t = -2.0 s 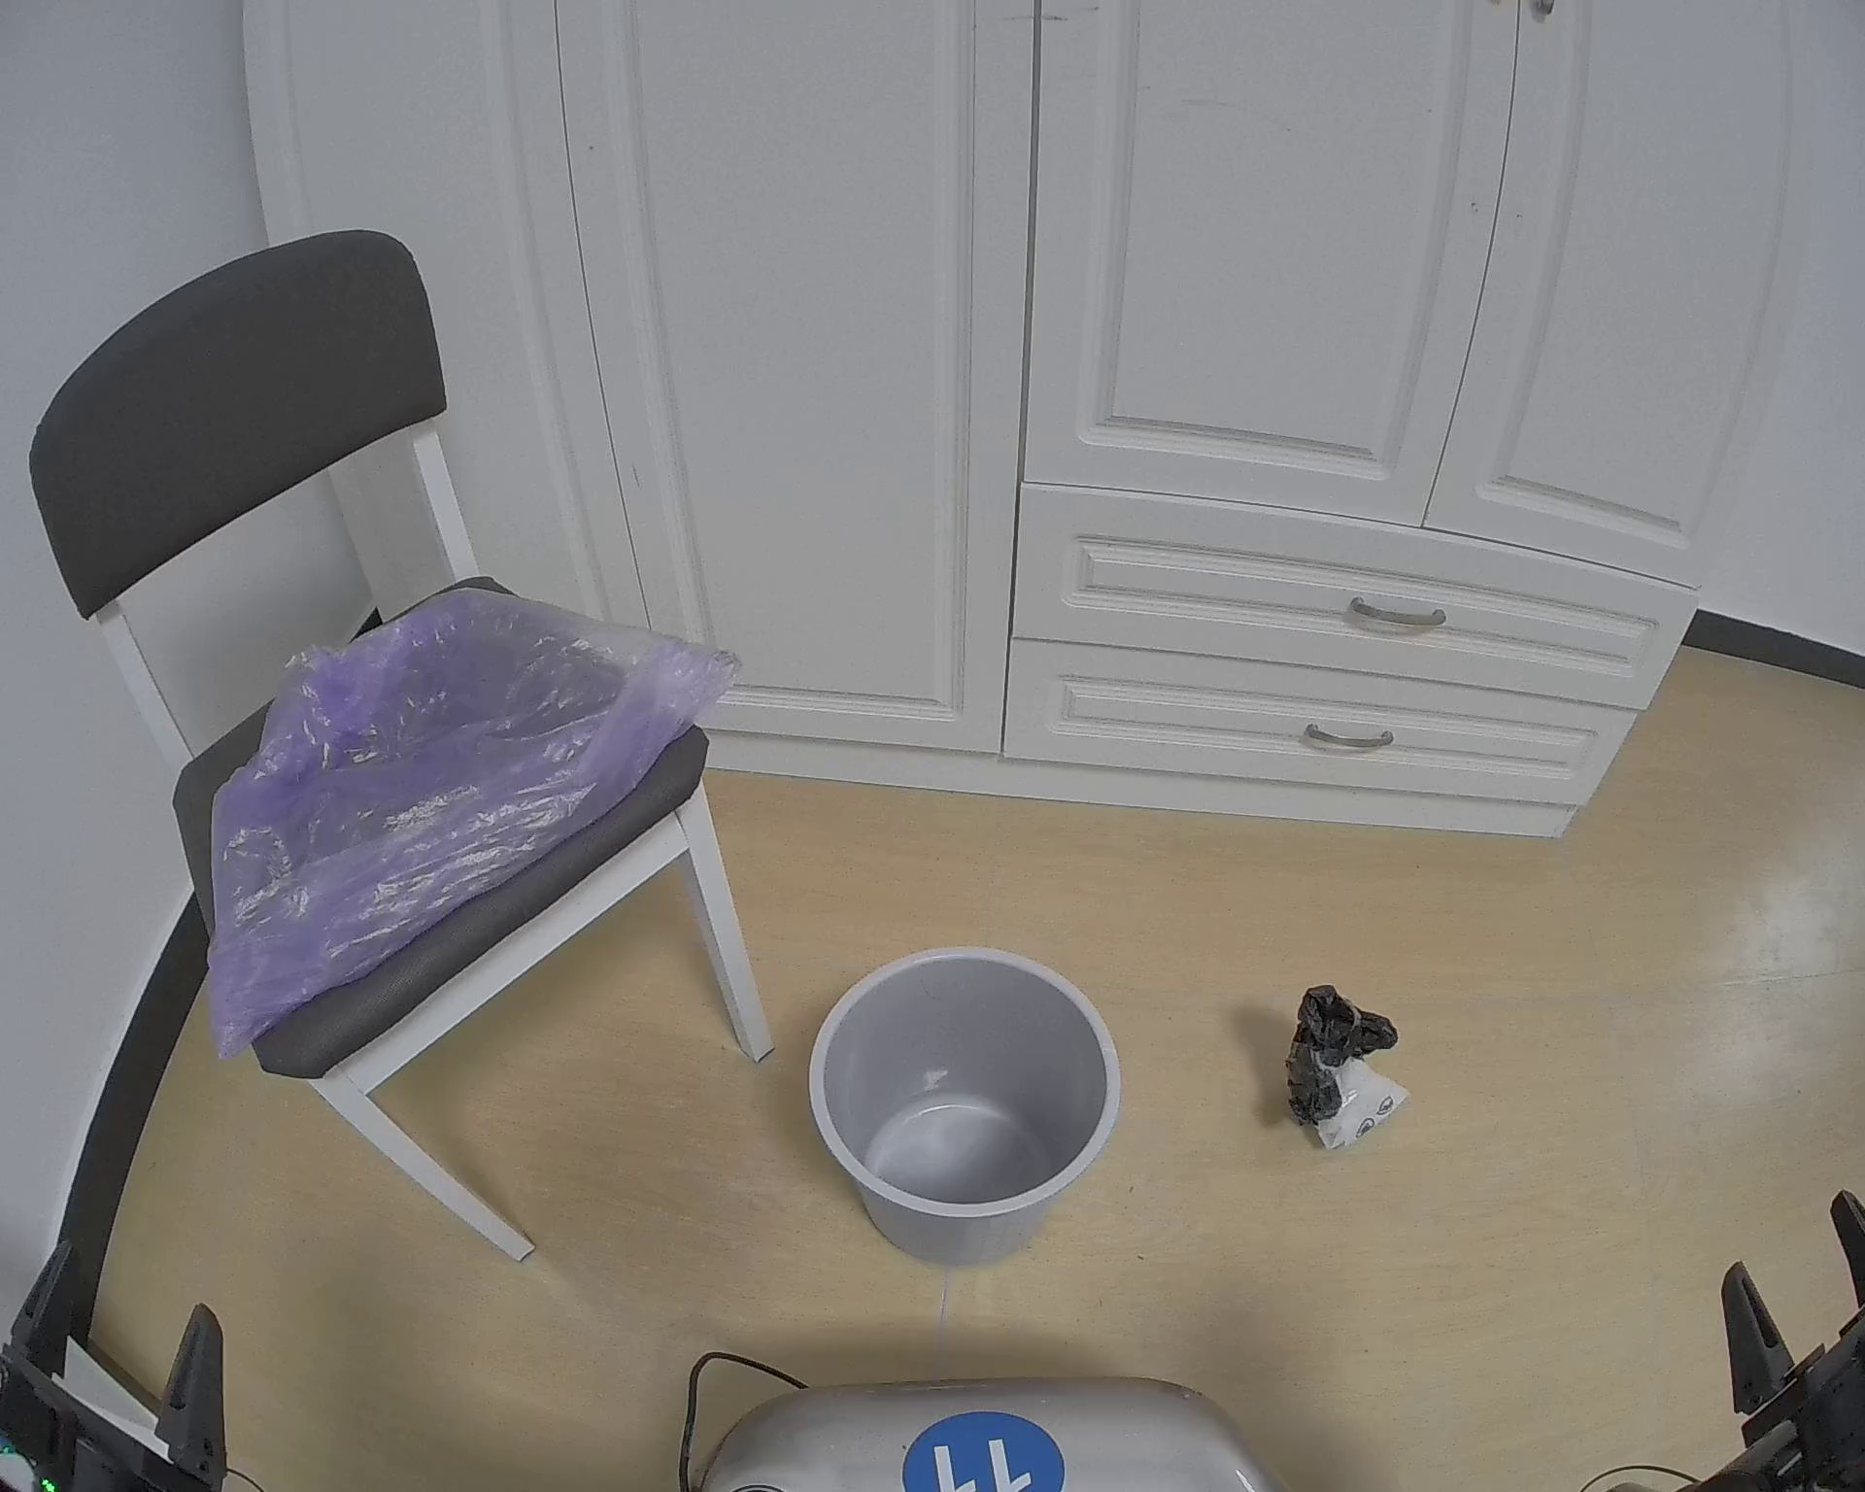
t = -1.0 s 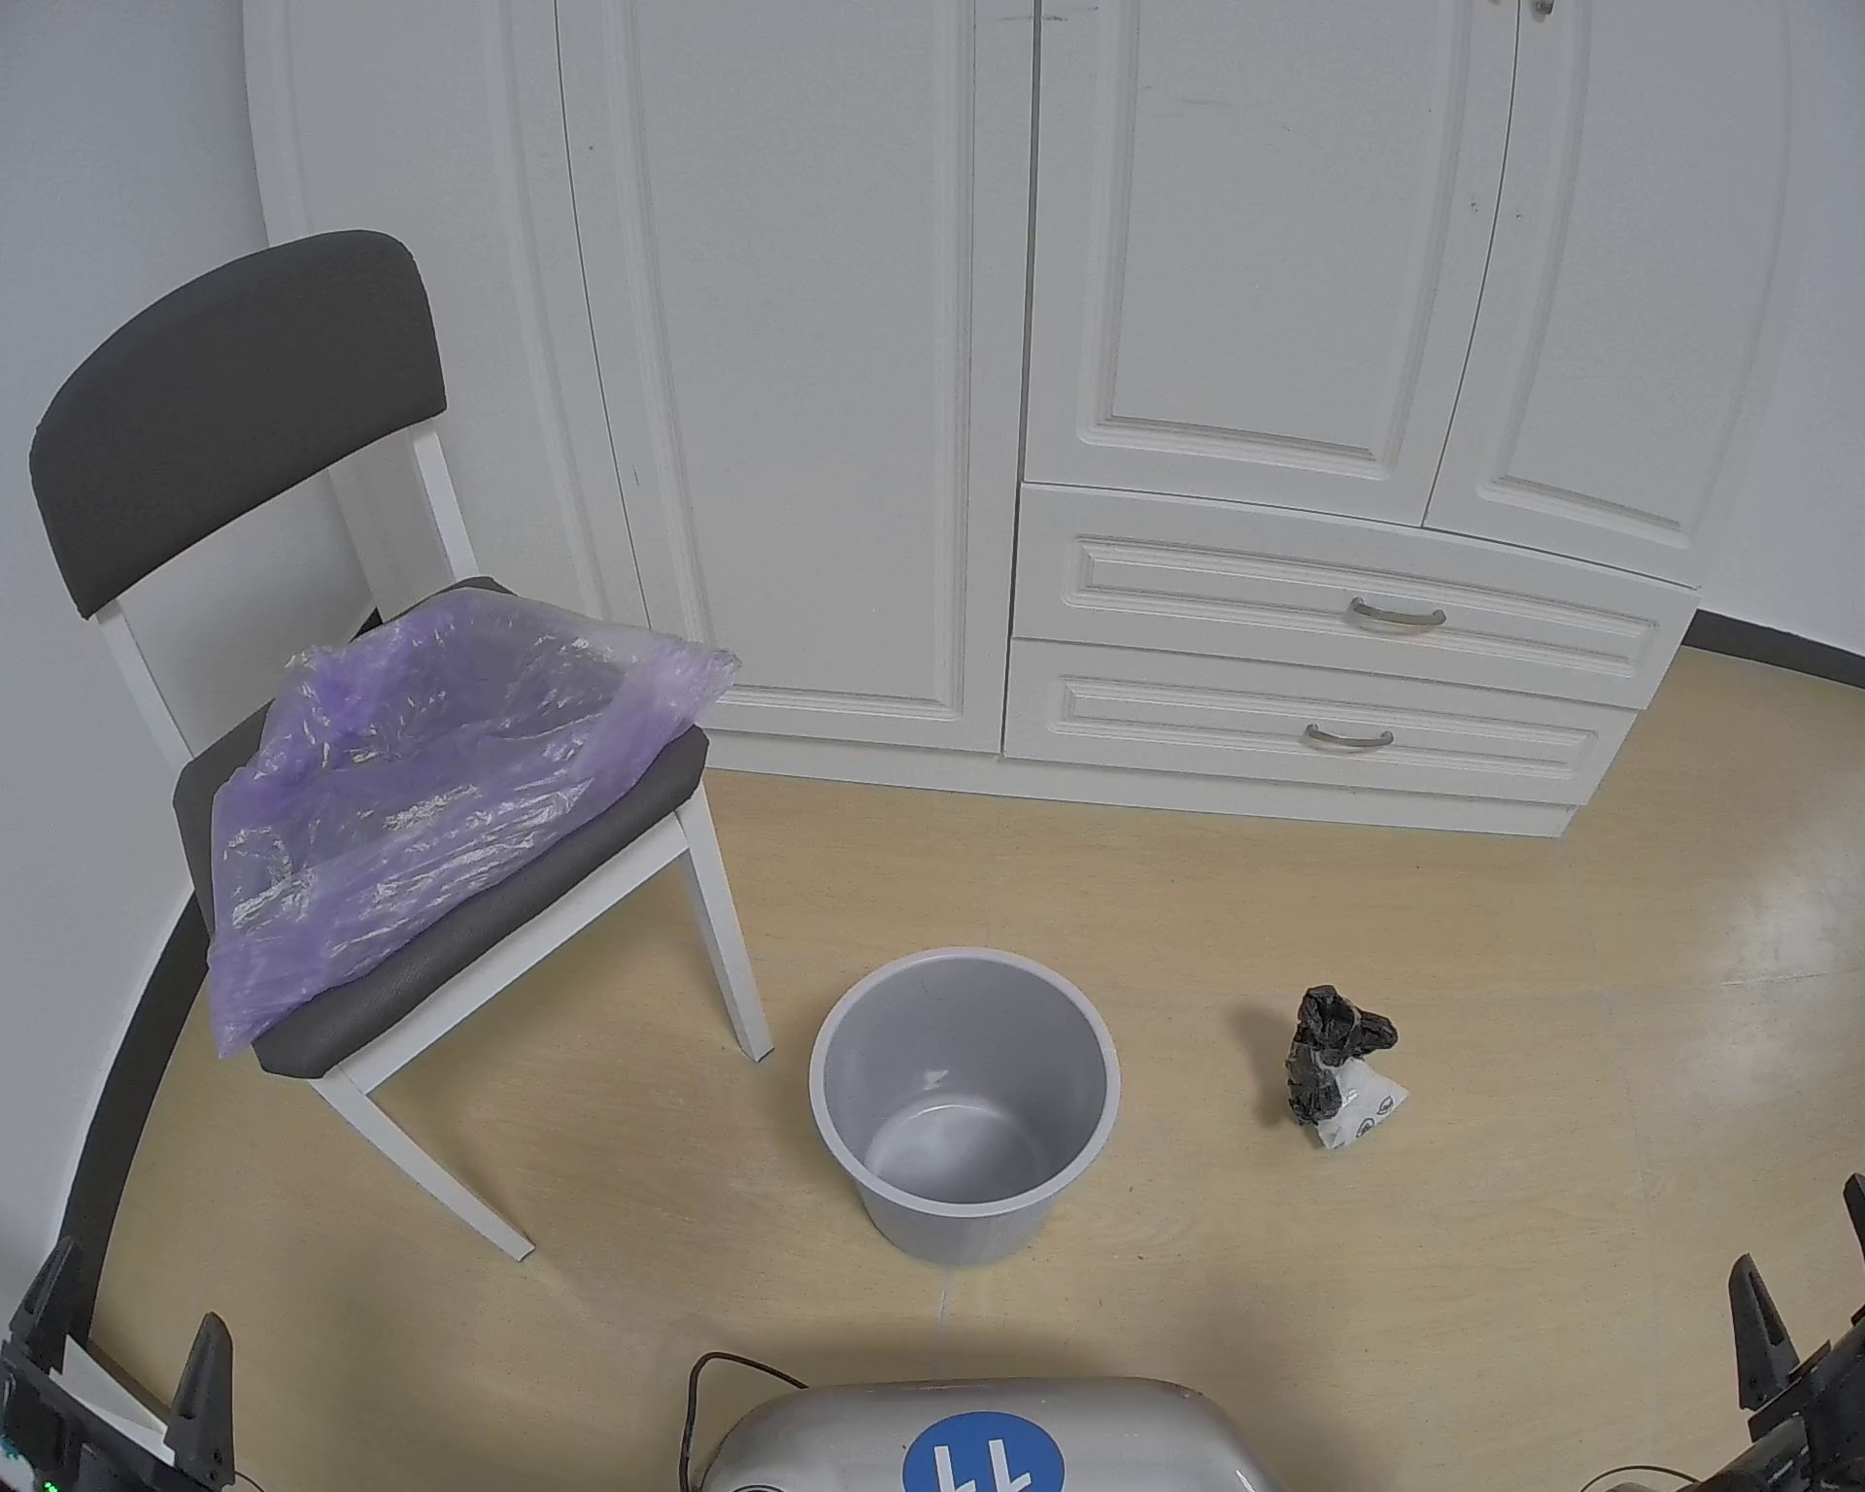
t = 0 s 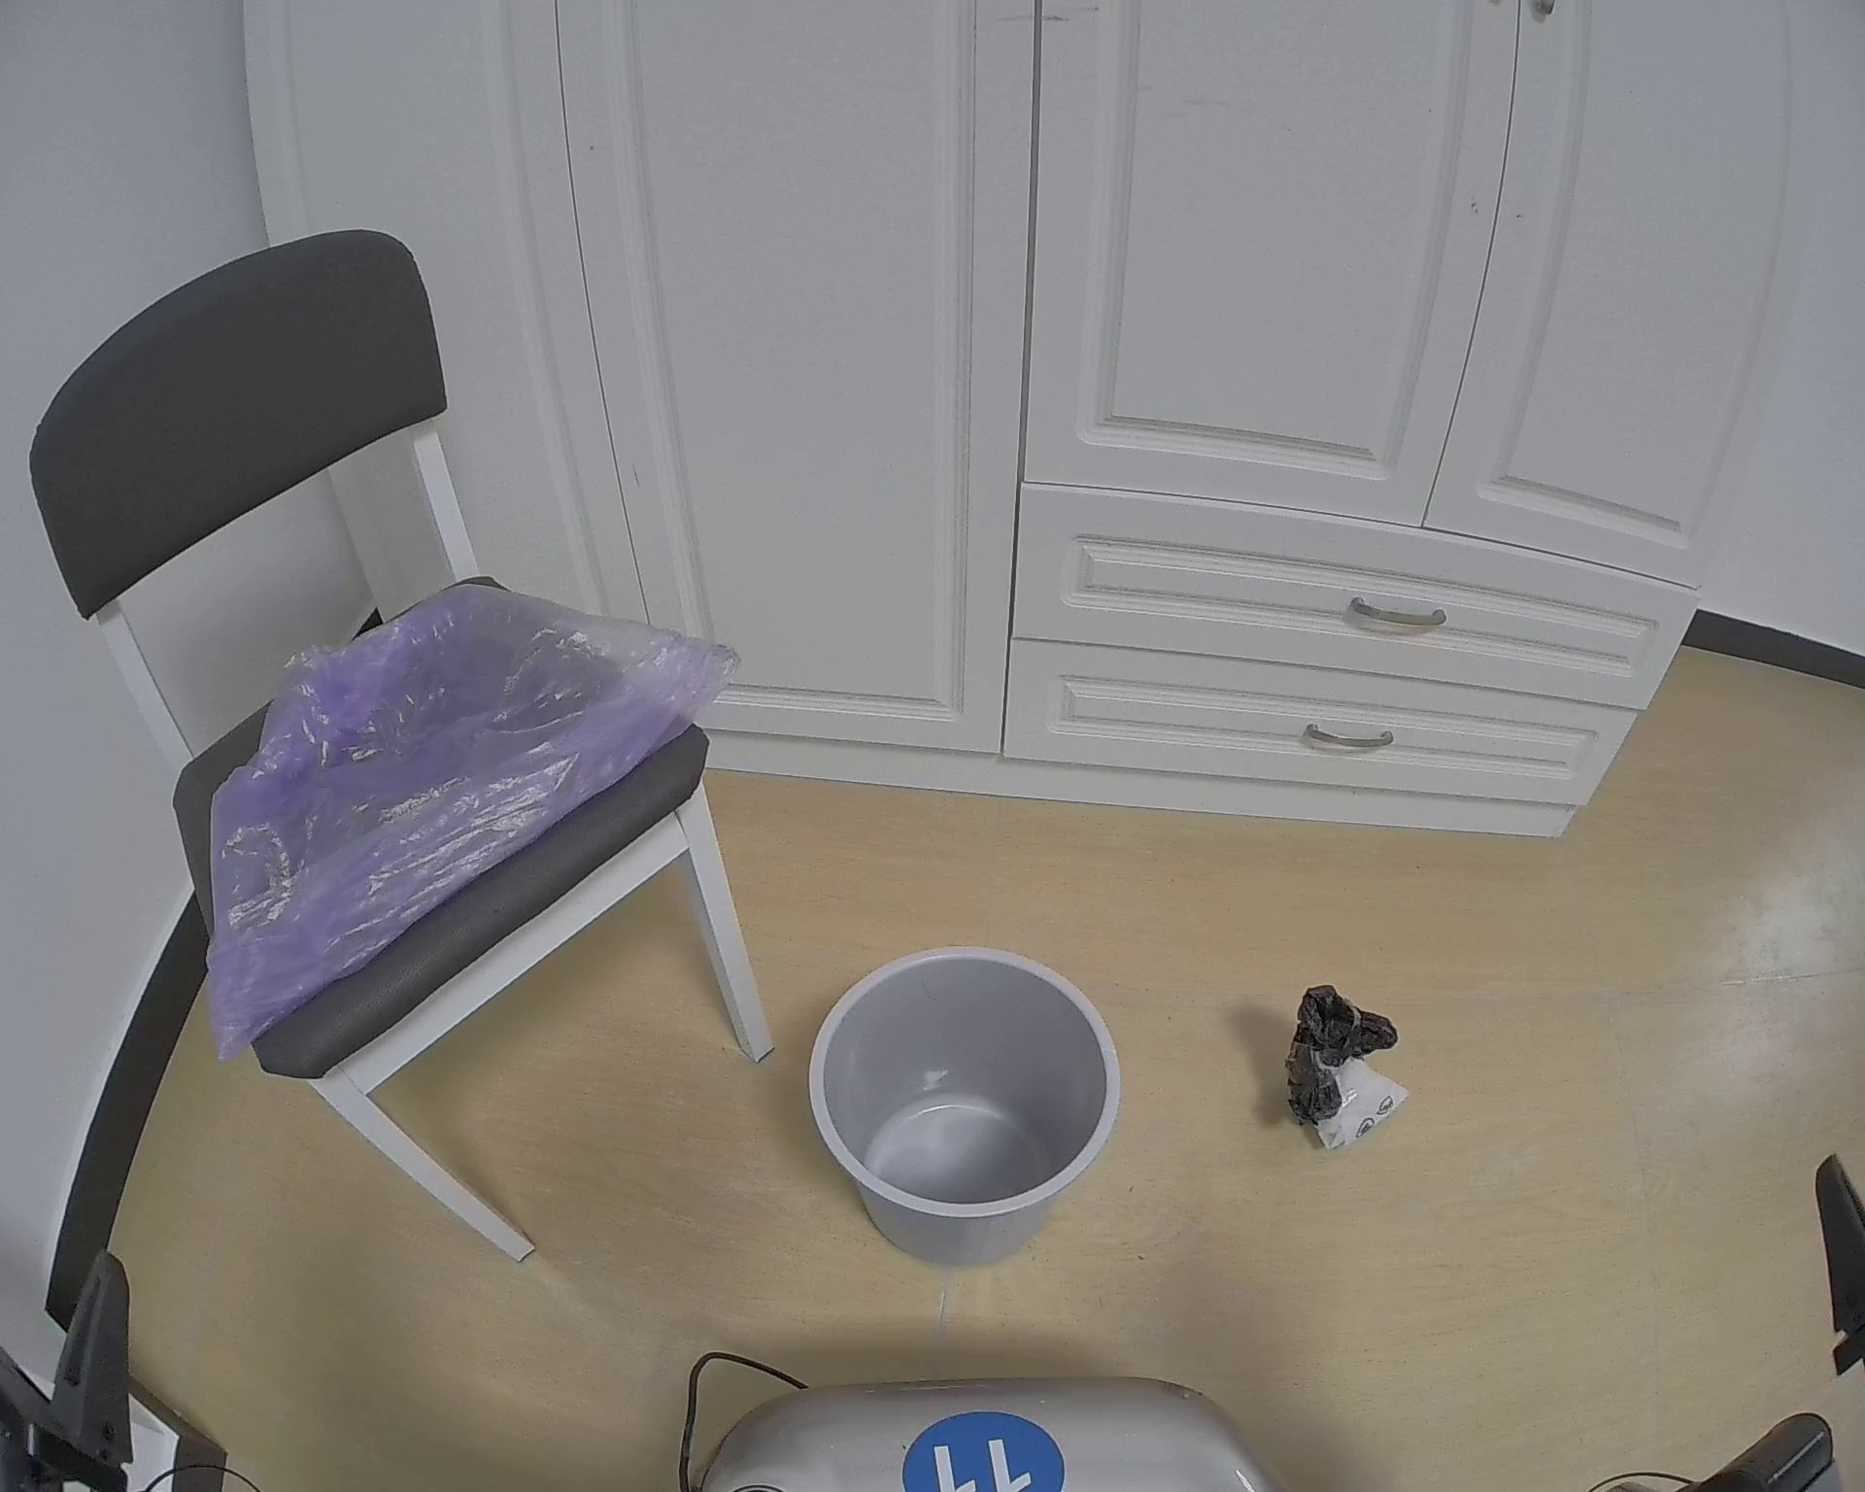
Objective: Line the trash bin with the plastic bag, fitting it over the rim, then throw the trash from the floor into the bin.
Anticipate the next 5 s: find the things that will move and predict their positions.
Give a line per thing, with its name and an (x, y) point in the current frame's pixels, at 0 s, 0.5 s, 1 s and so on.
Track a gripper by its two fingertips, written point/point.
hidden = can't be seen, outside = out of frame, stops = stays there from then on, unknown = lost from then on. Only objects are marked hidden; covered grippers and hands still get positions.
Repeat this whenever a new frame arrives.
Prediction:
purple plastic bag: (437, 790) (437, 790) (437, 790) (437, 790) (437, 790) (435, 783) (438, 762) (449, 738) (460, 719) stops
robot's left gripper: outside/(107, 1251) outside/(130, 1035) (43, 963)/(180, 1041) (95, 955)/(219, 1028) (120, 962)/(239, 1028) (127, 969)/(243, 1029) (99, 918)/(212, 954) (106, 863)/(217, 869) (132, 858)/(242, 861) (146, 854)/(246, 858) (205, 846)/(211, 847)
robot's right gripper: (1828, 1163)/outside (1805, 866)/outside (1712, 840)/(1797, 831) (1678, 851)/(1764, 849) (1672, 842)/(1758, 844) (1673, 834)/(1759, 838) (1679, 816)/(1761, 830) (1686, 792)/(1765, 811) (1687, 786)/(1764, 811) (1679, 791)/(1756, 812) (1671, 816)/(1750, 829)

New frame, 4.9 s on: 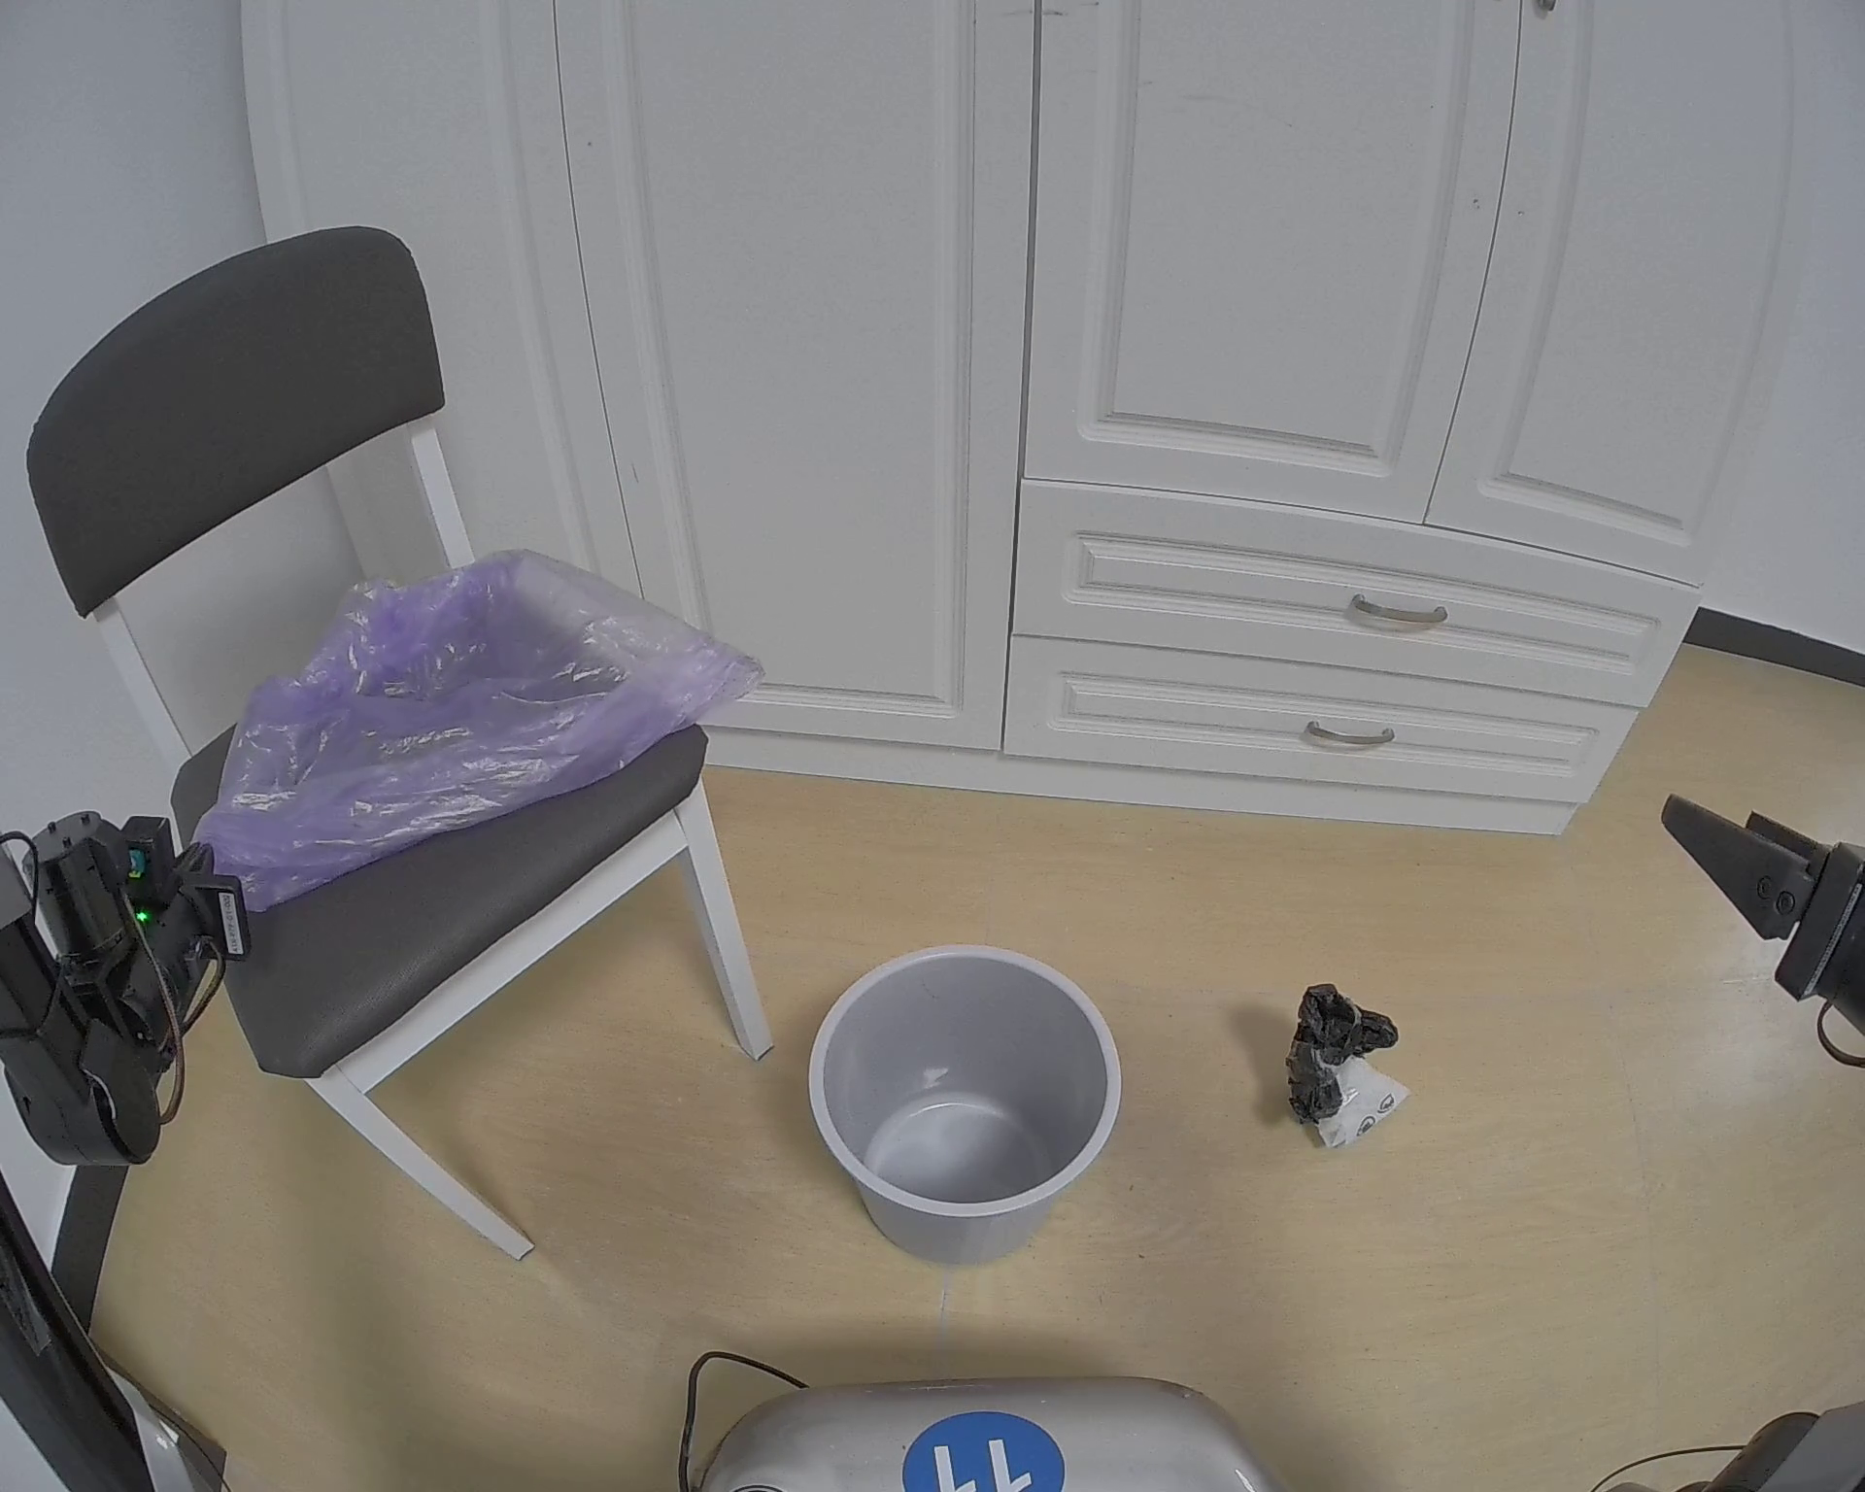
purple plastic bag: (457, 714) (497, 695) (528, 696) (599, 713) (641, 770) (628, 877) (596, 985) (590, 999) (585, 1006) (581, 983) (592, 977)
robot's left gripper: (199, 853)/(205, 853) (245, 800)/(251, 801) (383, 758)/(390, 760) (469, 650)/(478, 653) (552, 592)/(563, 596) (564, 581)/(575, 584) (539, 568)/(551, 572) (546, 583)/(558, 586) (575, 580)/(586, 583) stops
robot's right gripper: (1674, 809)/(1752, 824) (1612, 736)/(1714, 770) (1418, 852)/(1556, 851) (1274, 1019)/(1430, 977) (1210, 1111)/(1369, 1055) (1061, 1186)/(1229, 1119) (834, 1307)/(1002, 1228) (763, 1443)/(914, 1350) (606, 1388)/(764, 1324) (524, 1325)/(694, 1309) (477, 1329)/(646, 1316)

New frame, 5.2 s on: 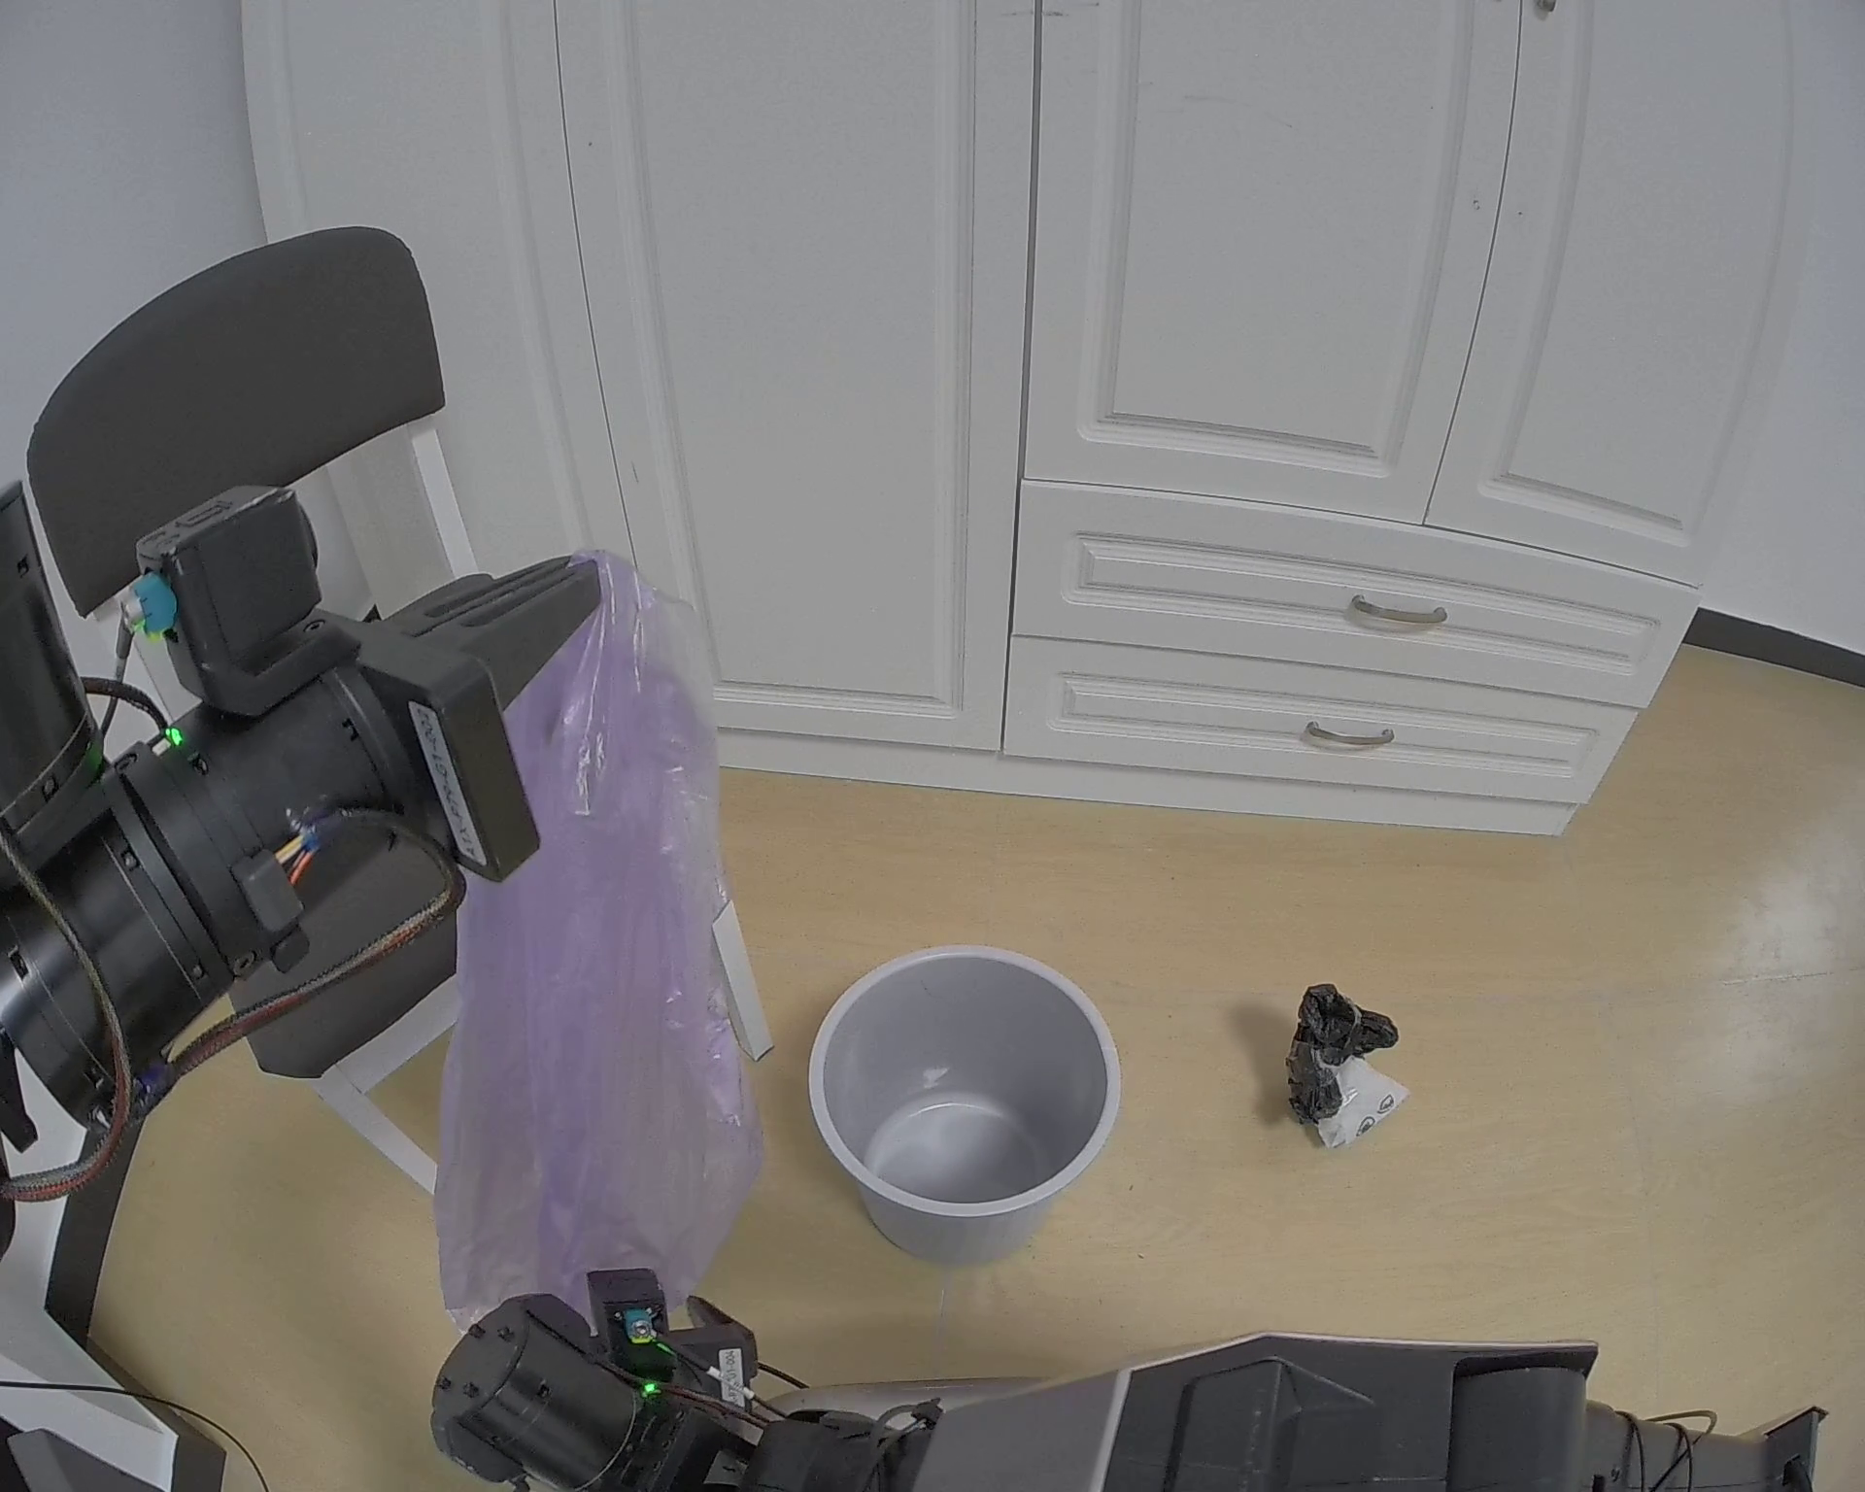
purple plastic bag: (600, 979) (659, 956) (690, 892) (663, 896) (652, 861) (657, 847) (691, 855) (784, 871) (975, 904) (1096, 924) (1078, 938)
robot's left gripper: (576, 574)/(588, 576) (556, 571)/(567, 573) (518, 574)/(529, 575) (469, 524)/(479, 523) (416, 442)/(426, 440) (385, 439)/(394, 436) (380, 451)/(389, 449) (432, 530)/(441, 529) (586, 674)/(596, 674) (664, 837)/(673, 838) (633, 866)/(642, 867)
robot's right gripper: (525, 1304)/(694, 1296) (727, 1249)/(894, 1254) (847, 1141)/(994, 1187) (898, 1083)/(1019, 1133) (923, 1102)/(1038, 1147) (931, 1098)/(1046, 1138) (980, 1113)/(1029, 1126) (1082, 1032)/(1089, 1033) (1230, 987)/(1237, 987) (1393, 876)/(1400, 874) (1412, 902)/(1419, 900)

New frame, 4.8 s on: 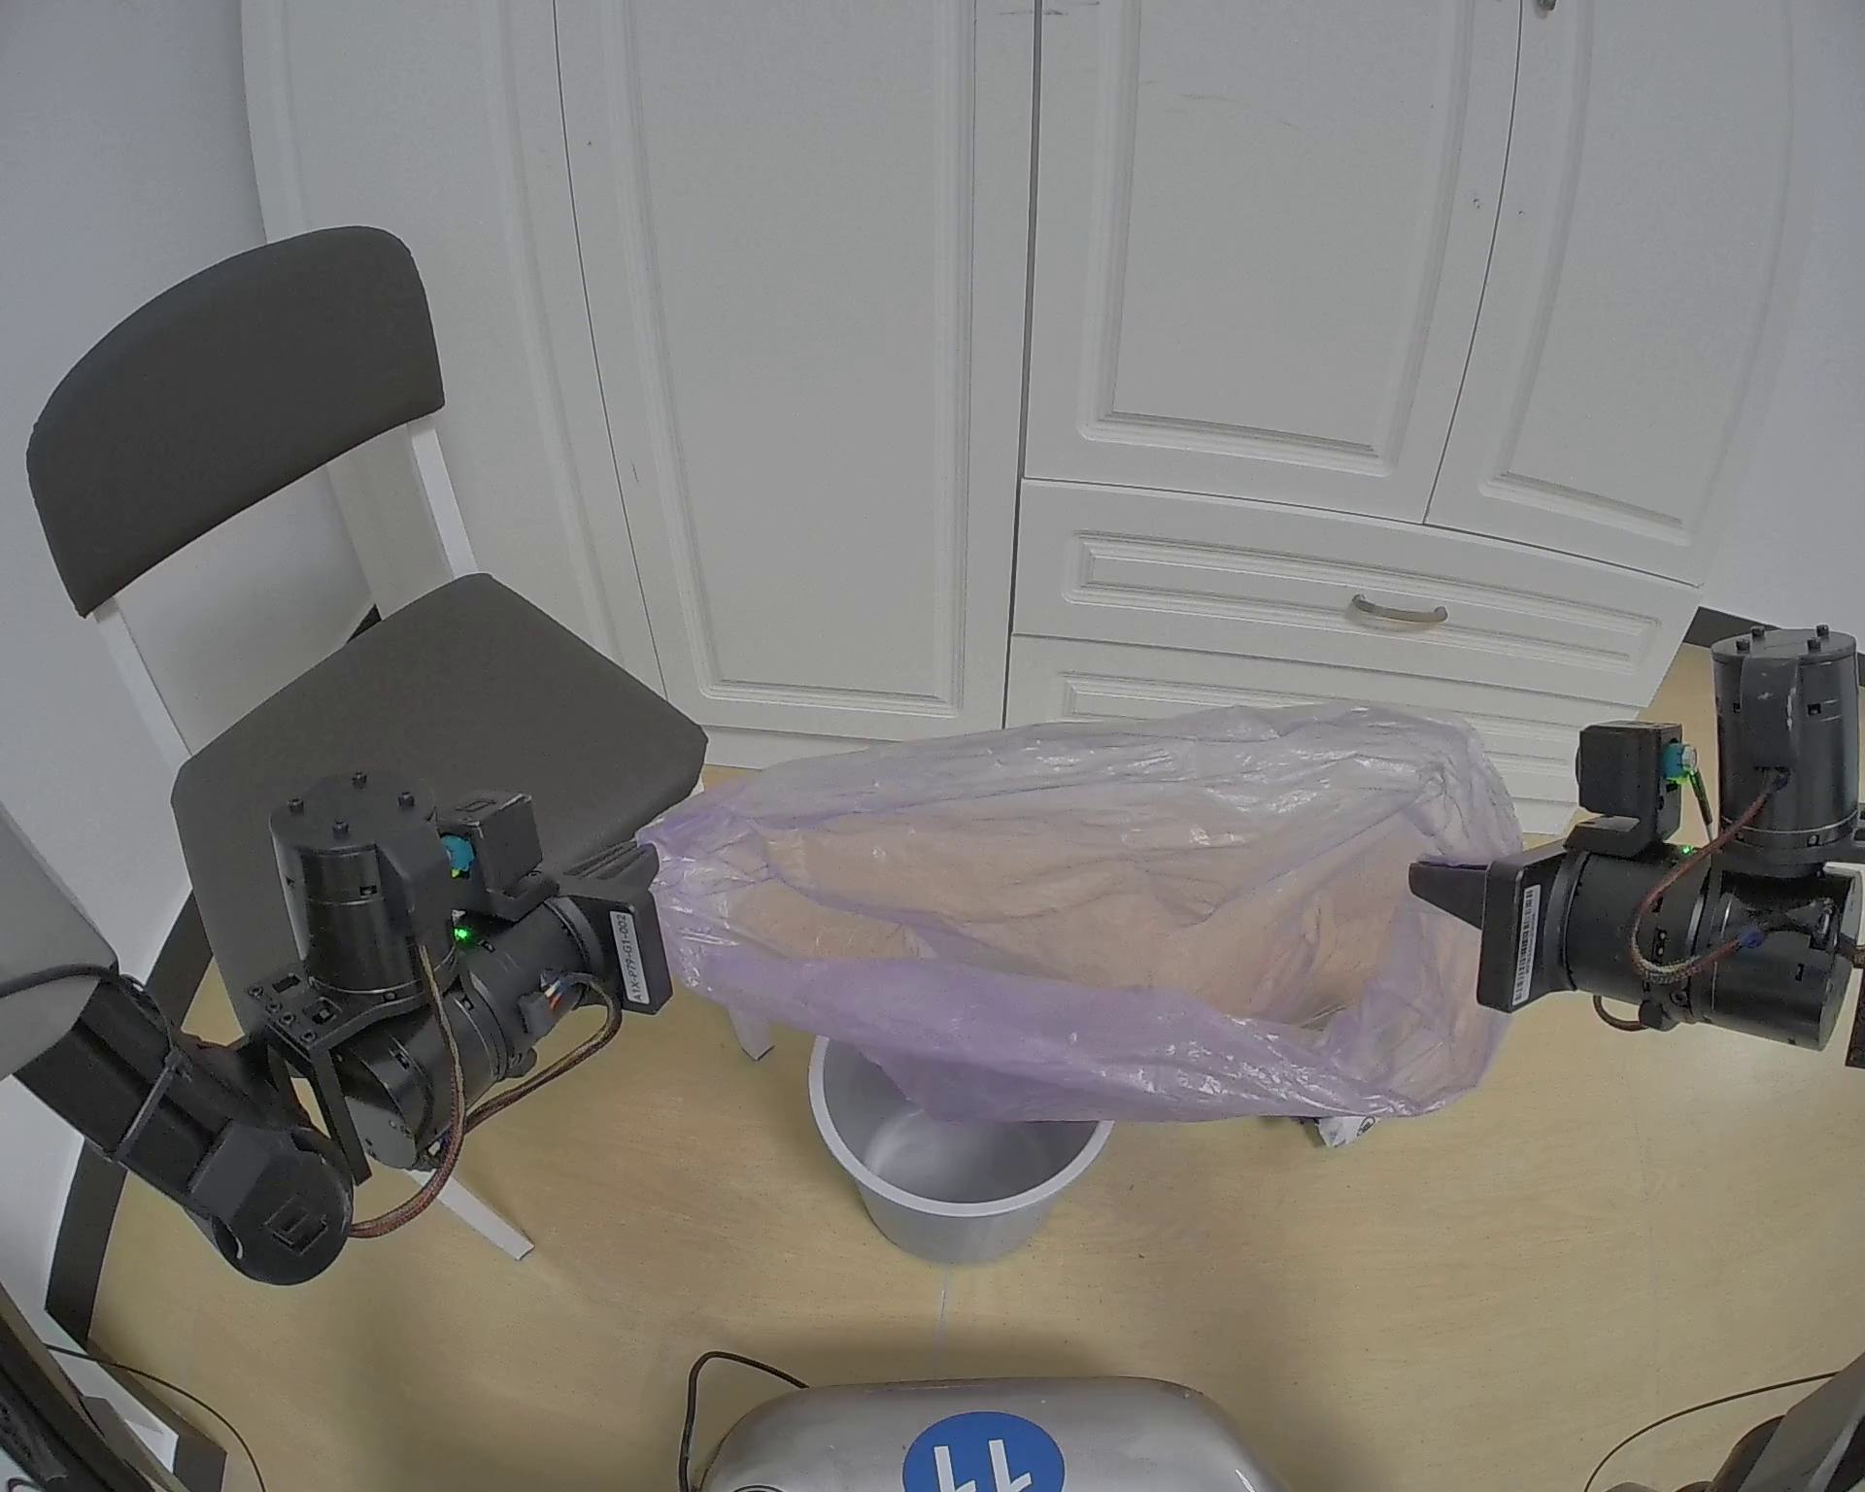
purple plastic bag: (1096, 921) (1052, 965) (1017, 1017) (1009, 1027) (1039, 1036) (1096, 1045) (1103, 1037) (1085, 1028) (1011, 1072) (944, 1078) (967, 1074)
robot's left gripper: (640, 854)/(649, 854) (621, 883)/(629, 884) (589, 905)/(598, 906) (563, 895)/(571, 896) (556, 863)/(564, 864) (676, 863)/(685, 865) (833, 804)/(843, 807) (917, 809)/(927, 811) (887, 842)/(897, 844) (877, 837)/(885, 837) (893, 854)/(901, 854)
robot's right gripper: (1419, 878)/(1426, 876) (1410, 947)/(1418, 945) (1418, 1002)/(1425, 999) (1453, 1018)/(1459, 1014) (1468, 997)/(1474, 994) (1423, 947)/(1430, 942) (1314, 917)/(1321, 912) (1162, 923)/(1169, 919) (1080, 947)/(1088, 944) (1044, 975)/(1050, 974) (1057, 949)/(1063, 949)

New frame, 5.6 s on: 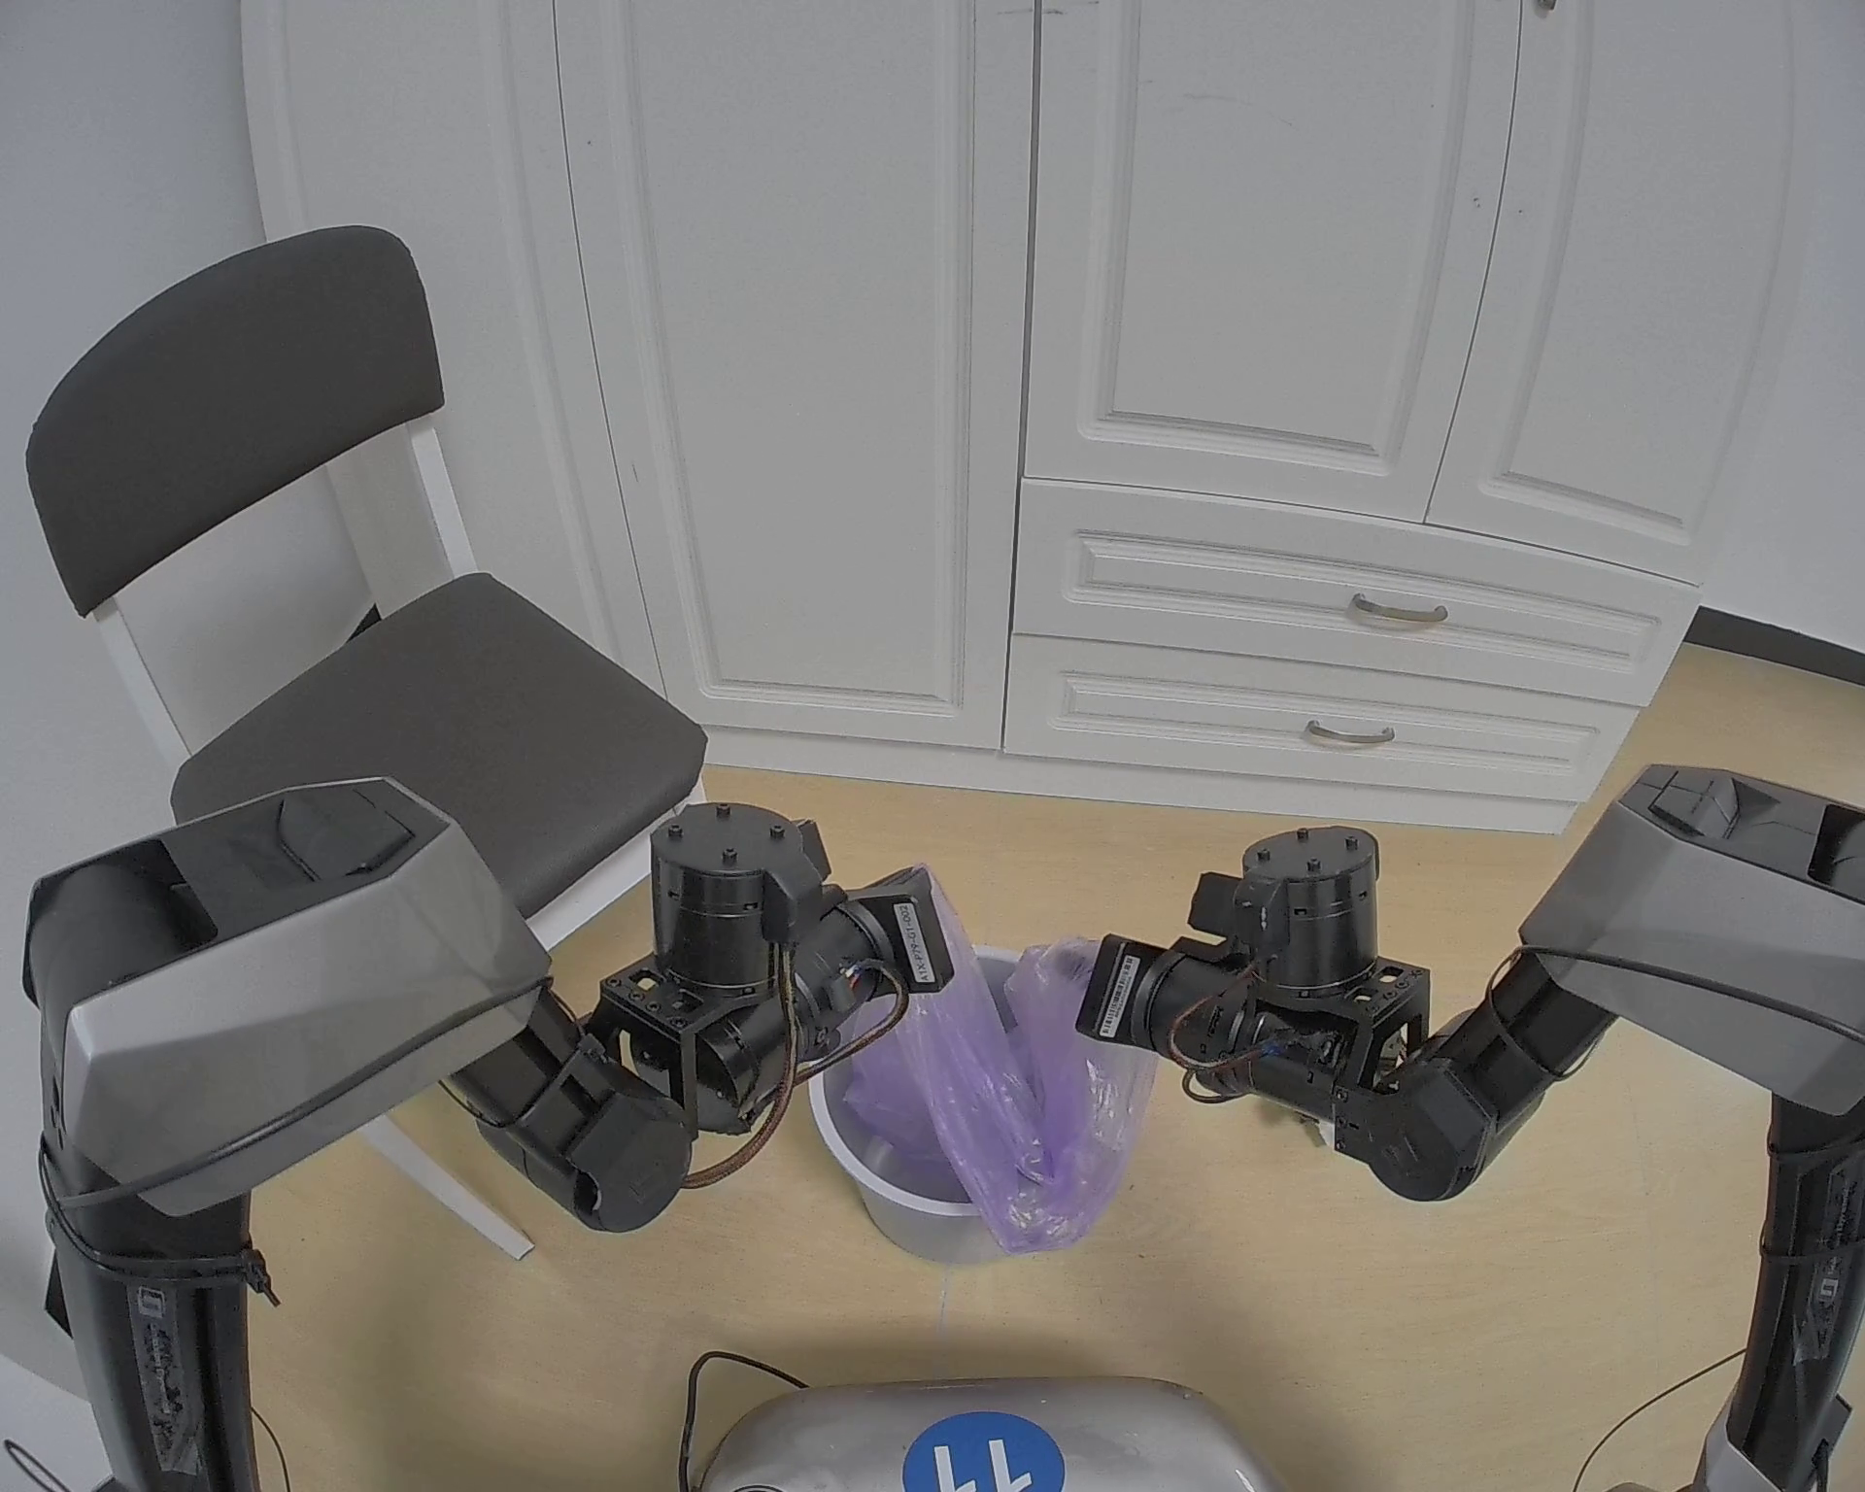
purple plastic bag: (994, 1069) (991, 1080) (989, 1091) (987, 1108) (985, 1121) (983, 1114) (984, 1107) (994, 1105) (1015, 1104) stops
robot's left gripper: (911, 878)/(919, 877) (940, 850)/(948, 847) (921, 887)/(927, 884) (912, 923)/(919, 921) (901, 941)/(907, 938) (872, 927)/(879, 925) (828, 924)/(835, 922) (766, 920)/(773, 919) (735, 962)/(742, 962) (726, 967)/(734, 967) (718, 966)/(725, 966)
robot's right gripper: (1065, 962)/(1071, 964) (1068, 949)/(1073, 951) (1055, 948)/(1060, 951) (1045, 975)/(1050, 977) (1045, 994)/(1050, 996) (1060, 981)/(1065, 984) (1091, 975)/(1097, 977) (1154, 974)/(1160, 975) (1246, 995)/(1252, 994) (1266, 1028)/(1272, 1027) (1270, 1031)/(1276, 1029)

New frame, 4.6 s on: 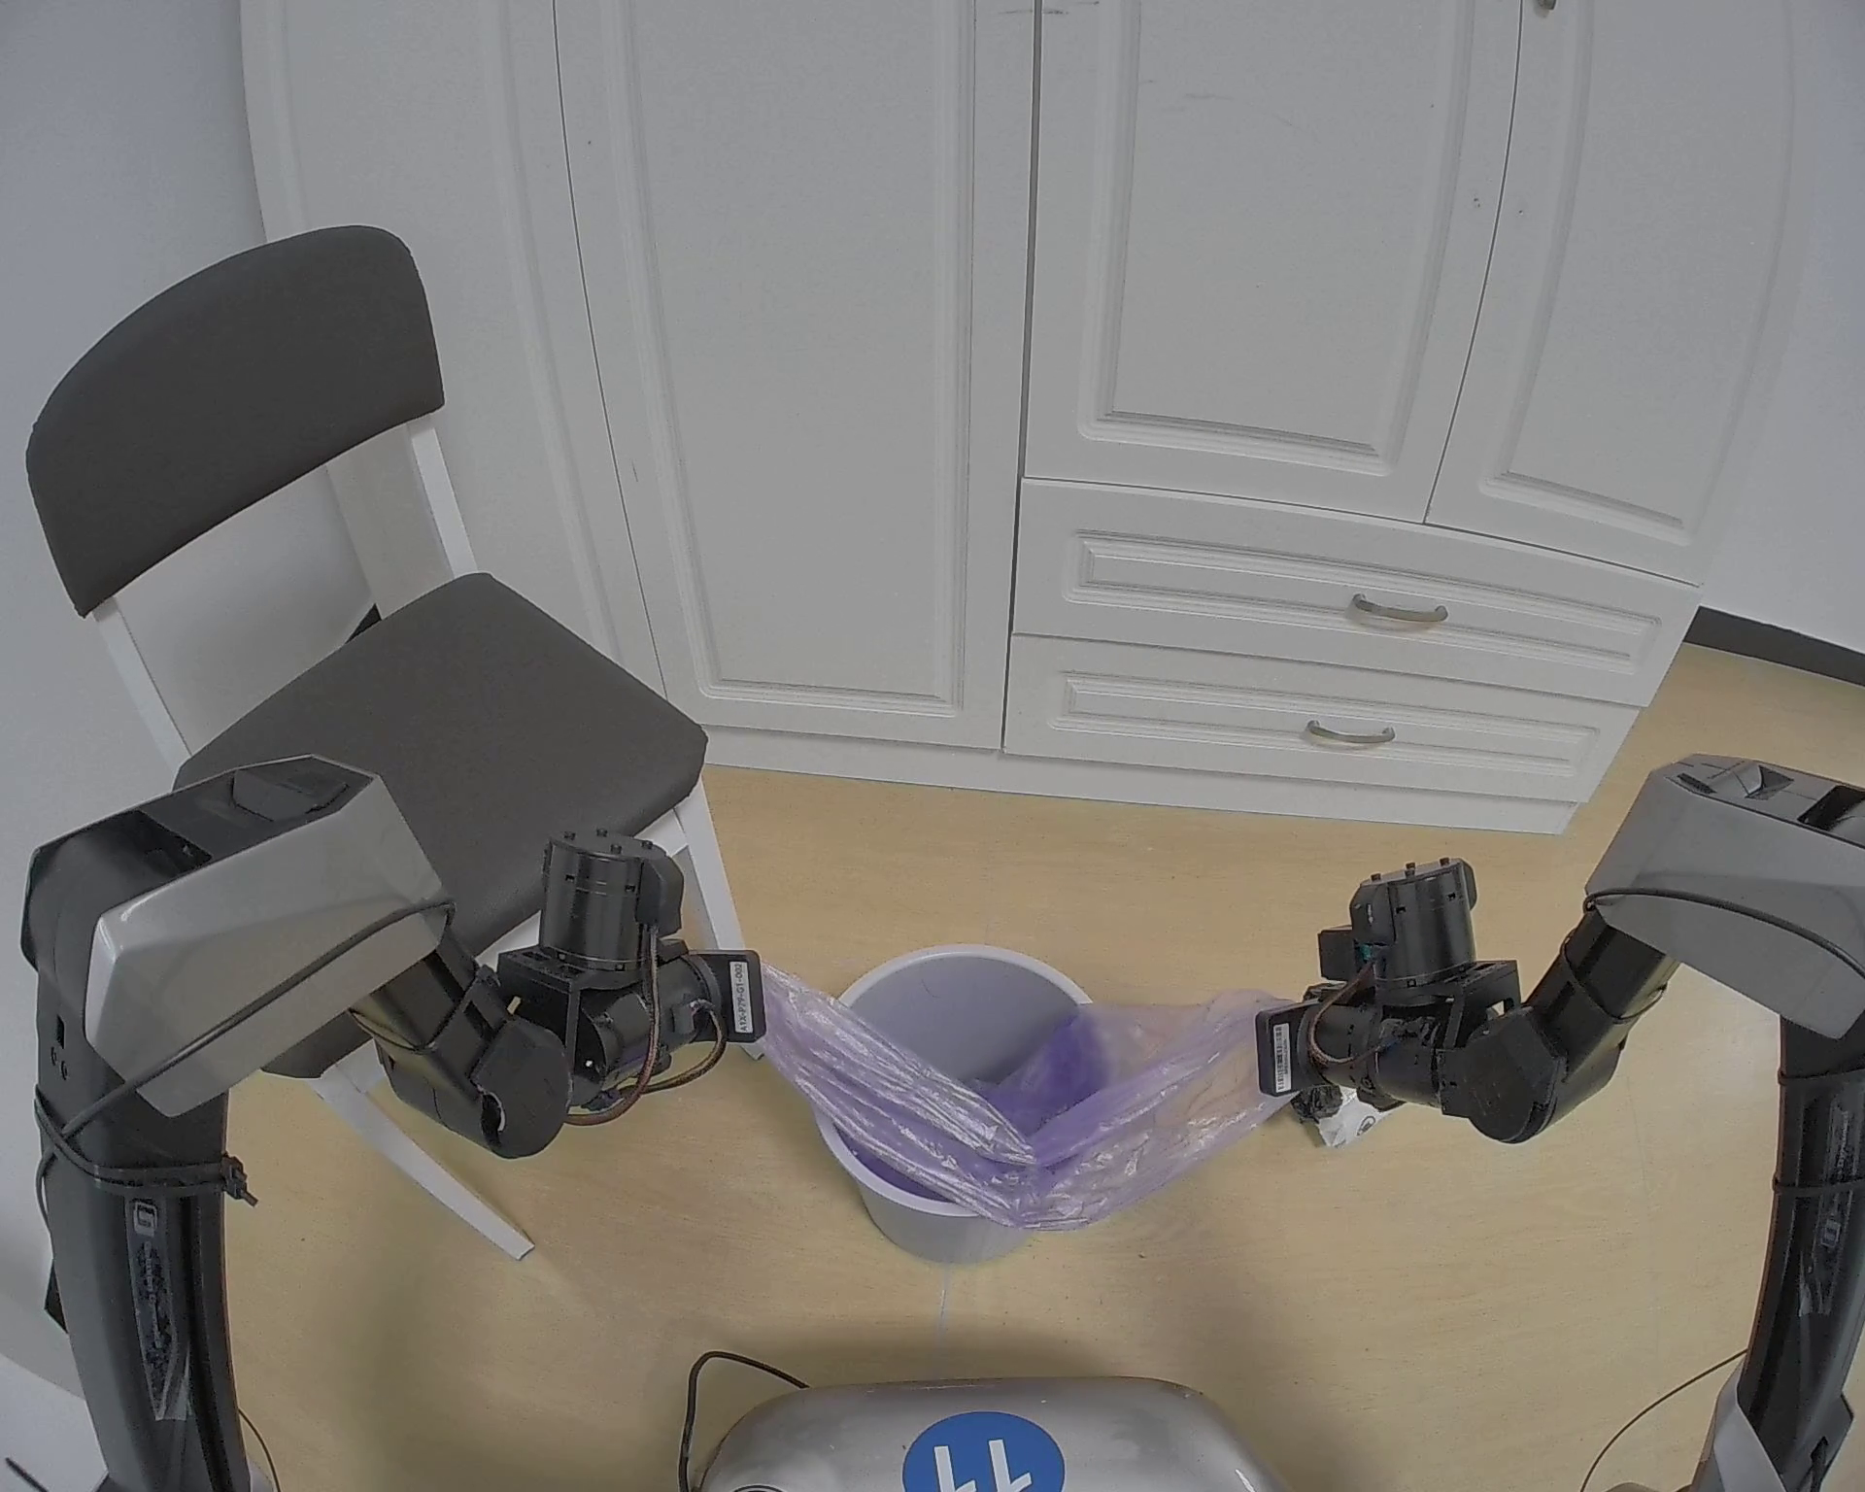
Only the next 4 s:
purple plastic bag: (1020, 1104) (1017, 1107) (1012, 1099) (1005, 1087) (1008, 1123) (1007, 1144) (1002, 1155) stops
robot's left gripper: (725, 964)/(732, 964) (715, 968)/(722, 968) (675, 967)/(682, 967) (670, 1005)/(677, 1005) (691, 1029)/(698, 1030) (701, 1019)/(708, 1020) (689, 1096)/(696, 1098) (666, 1095)/(672, 1097) (682, 1123)/(688, 1125)
robot's right gripper: (1270, 1026)/(1276, 1024) (1271, 1029)/(1277, 1028) (1310, 1039)/(1316, 1037) (1329, 1078)/(1334, 1076) (1277, 1123)/(1283, 1120) (1237, 1112)/(1242, 1110) (1282, 1187)/(1288, 1184) (1311, 1173)/(1317, 1170) (1308, 1181)/(1313, 1178)

